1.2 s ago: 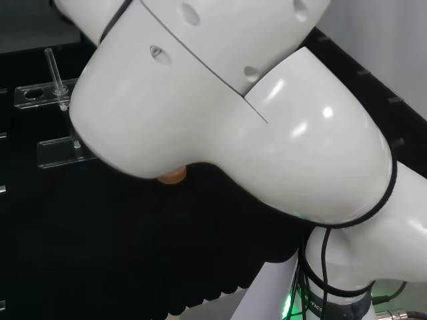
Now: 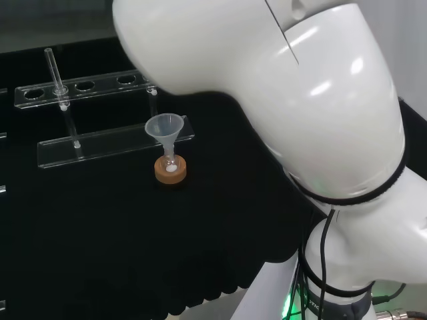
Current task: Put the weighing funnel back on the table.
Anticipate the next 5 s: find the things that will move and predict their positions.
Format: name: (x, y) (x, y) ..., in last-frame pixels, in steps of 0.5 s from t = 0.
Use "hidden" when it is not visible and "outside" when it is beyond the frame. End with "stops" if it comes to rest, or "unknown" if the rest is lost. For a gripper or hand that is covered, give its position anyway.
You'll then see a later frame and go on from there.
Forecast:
robot's hand: (230, 52) (242, 51) (251, 54) (258, 64) (256, 80) (252, 90) (251, 101) (249, 107) (249, 113) (245, 115) (242, 115)

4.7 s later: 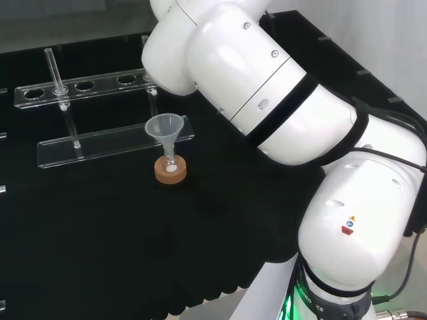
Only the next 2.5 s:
robot's hand: (243, 115) (242, 117) (238, 114) (236, 106) (240, 91) (240, 77)

